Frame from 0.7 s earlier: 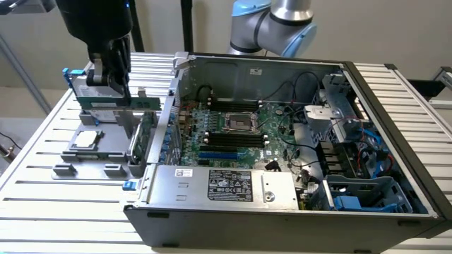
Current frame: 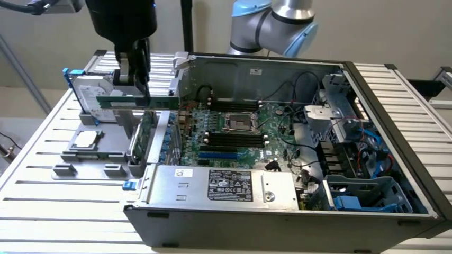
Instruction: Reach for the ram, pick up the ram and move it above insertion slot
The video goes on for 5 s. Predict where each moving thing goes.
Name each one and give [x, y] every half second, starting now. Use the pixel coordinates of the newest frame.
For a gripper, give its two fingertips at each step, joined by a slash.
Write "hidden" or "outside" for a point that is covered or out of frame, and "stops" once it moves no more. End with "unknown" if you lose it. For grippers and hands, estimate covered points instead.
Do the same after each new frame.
green RAM module: [138, 103] [152, 103] [166, 103] [180, 103] [196, 102] [206, 101] [218, 97] [225, 93] [232, 90] [235, 89] [238, 88]
gripper: [144, 101]/[144, 103] [158, 101]/[158, 103] [171, 101]/[171, 103] [185, 101]/[185, 103] [198, 101]/[198, 102] [211, 100]/[211, 101] [221, 96]/[221, 98] [228, 92]/[228, 93] [235, 89]/[235, 90] [241, 87]/[241, 89] [244, 87]/[244, 88]

